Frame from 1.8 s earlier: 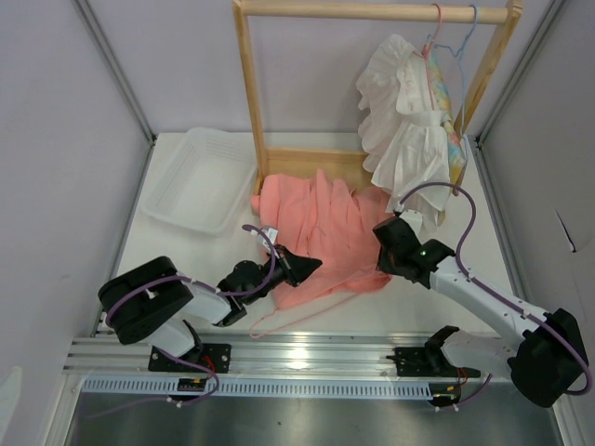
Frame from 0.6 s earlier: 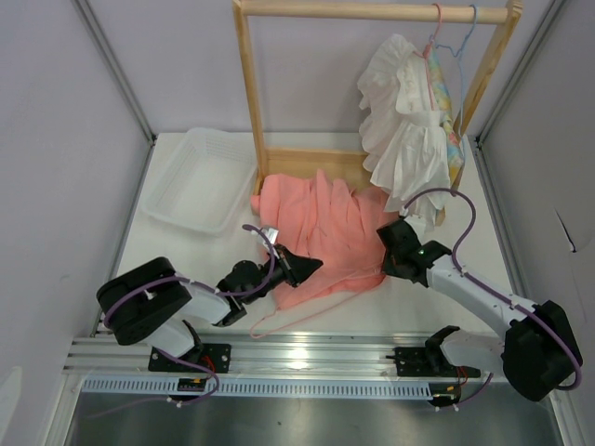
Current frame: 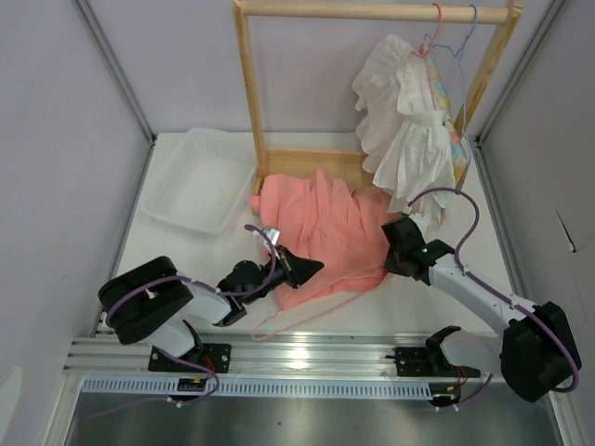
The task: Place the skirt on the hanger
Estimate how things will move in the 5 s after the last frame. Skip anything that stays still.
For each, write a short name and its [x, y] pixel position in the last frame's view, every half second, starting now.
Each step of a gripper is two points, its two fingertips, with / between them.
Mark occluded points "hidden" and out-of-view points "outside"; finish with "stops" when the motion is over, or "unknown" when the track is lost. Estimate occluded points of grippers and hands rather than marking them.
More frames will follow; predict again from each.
pink wire hanger: [314, 289] [312, 288] [312, 287] [310, 285] [312, 287] [315, 284] [317, 282] [318, 280] [303, 264] [287, 238] [280, 228]
robot's left gripper: [323, 263]/[323, 263] [323, 262]/[323, 262] [322, 262]/[322, 262] [321, 259]/[321, 259] [322, 262]/[322, 262] [326, 260]/[326, 260] [329, 258]/[329, 258] [331, 256]/[331, 256] [321, 235]/[321, 235] [286, 207]/[286, 207] [273, 198]/[273, 198]
robot's right gripper: [390, 265]/[396, 266] [388, 268]/[392, 269] [388, 269]/[394, 271] [386, 276]/[392, 277] [387, 276]/[393, 278] [390, 272]/[395, 274] [393, 271]/[399, 273] [391, 269]/[391, 269] [381, 249]/[381, 249] [362, 202]/[362, 202] [366, 179]/[366, 179]

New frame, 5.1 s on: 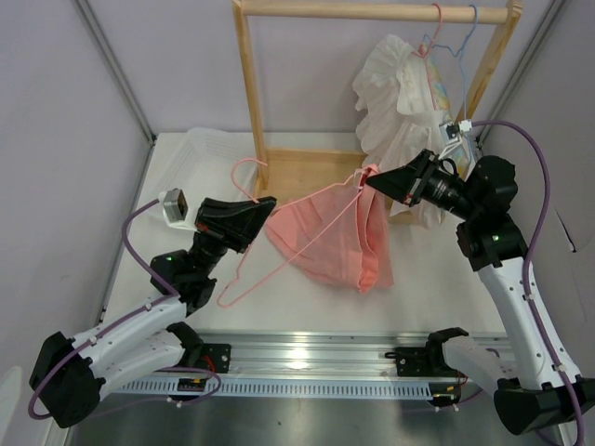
pink wire hanger: [279, 228] [283, 232] [284, 236] [302, 246] [290, 231] [269, 235] [282, 235] [277, 238] [274, 237] [273, 236] [267, 233]
robot's left gripper: [273, 200]/[273, 200] [282, 206]/[282, 206] [279, 213]/[279, 213] [274, 218]/[274, 218] [262, 210]/[262, 210] [246, 209]/[246, 209] [266, 206]/[266, 206] [263, 208]/[263, 208] [259, 210]/[259, 210] [263, 215]/[263, 215] [257, 211]/[257, 211]
robot's right gripper: [368, 178]/[368, 178] [373, 180]/[373, 180] [376, 181]/[376, 181] [380, 181]/[380, 181] [381, 183]/[381, 183] [392, 177]/[392, 177] [380, 183]/[380, 183] [382, 182]/[382, 182] [380, 183]/[380, 183] [369, 177]/[369, 177] [380, 176]/[380, 176]

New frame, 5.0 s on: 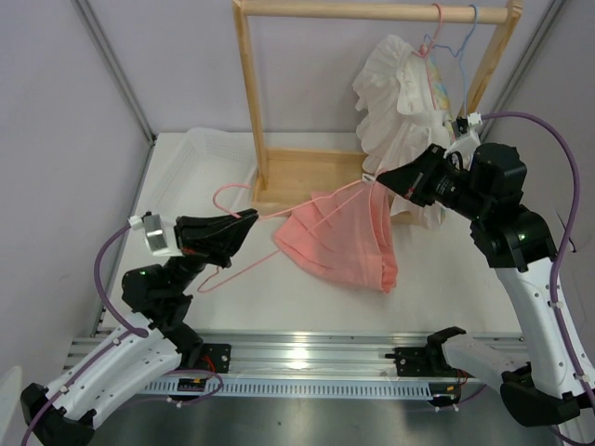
pink pleated skirt: [343, 238] [342, 239] [342, 240] [342, 240] [342, 241] [343, 242] [345, 241] [350, 248] stops

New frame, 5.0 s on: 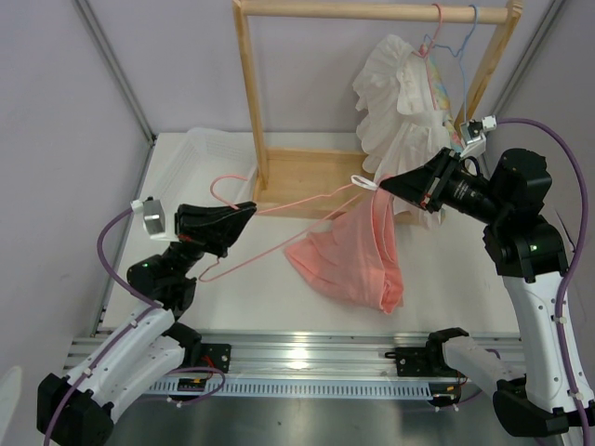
pink wire hanger: [269, 226] [267, 227] [267, 227] [267, 228] [267, 229] [271, 227] [270, 226] [268, 229] [260, 237] [260, 237] [267, 196]
robot's left gripper: [253, 204]/[253, 204] [252, 204]/[252, 204] [252, 206]/[252, 206] [252, 207]/[252, 207] [252, 210]/[252, 210] [257, 206]/[257, 206] [255, 205]/[255, 205] [252, 208]/[252, 208] [252, 204]/[252, 204] [261, 224]/[261, 224] [264, 173]/[264, 173]
robot's right gripper: [383, 182]/[383, 182] [382, 184]/[382, 184] [382, 184]/[382, 184] [382, 184]/[382, 184] [382, 184]/[382, 184] [382, 185]/[382, 185] [381, 187]/[381, 187] [381, 187]/[381, 187] [387, 187]/[387, 187] [386, 202]/[386, 202] [388, 201]/[388, 201]

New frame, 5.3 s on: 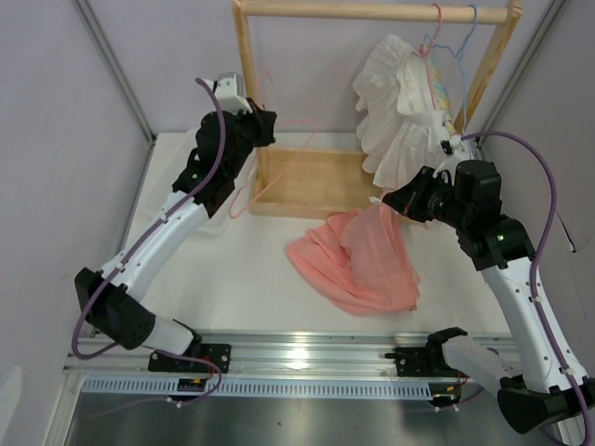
pink pleated skirt: [359, 258] [359, 257] [360, 255] [360, 255] [361, 256] [362, 256] [363, 256] [363, 256] [361, 256] [356, 235] [364, 206]
pink wire hanger: [273, 149] [272, 94] [284, 75] [291, 69] stops
robot's left gripper: [273, 113]/[273, 113] [273, 58]/[273, 58] [285, 8]/[285, 8] [281, 51]/[294, 50] [234, 53]/[263, 51] [267, 186]/[290, 189] [363, 284]/[382, 302] [395, 307]/[409, 330] [394, 302]/[395, 303] [322, 227]/[322, 227] [261, 94]/[261, 94]
robot's right gripper: [386, 198]/[386, 198] [385, 193]/[385, 193] [384, 190]/[384, 190] [387, 189]/[387, 189] [391, 190]/[391, 190] [398, 195]/[398, 195] [400, 198]/[400, 198] [399, 201]/[399, 201] [398, 201]/[398, 201] [397, 196]/[397, 196] [396, 97]/[396, 97]

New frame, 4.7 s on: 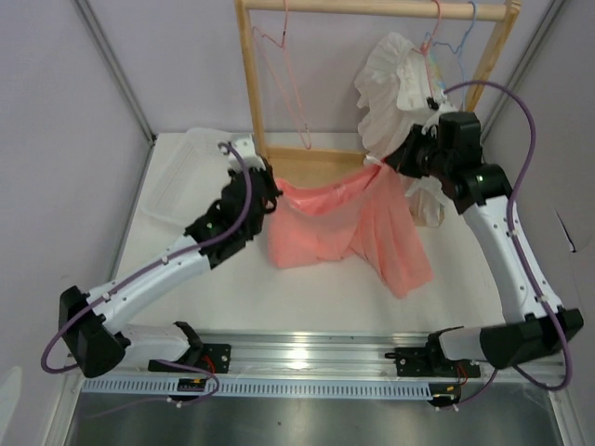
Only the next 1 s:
pink pleated skirt: [353, 221] [372, 195] [362, 219]
robot's left gripper: [271, 166]/[271, 166] [263, 130]/[267, 130] [274, 208]/[289, 209]
robot's right gripper: [389, 158]/[389, 158] [383, 137]/[384, 137] [366, 210]/[396, 216]

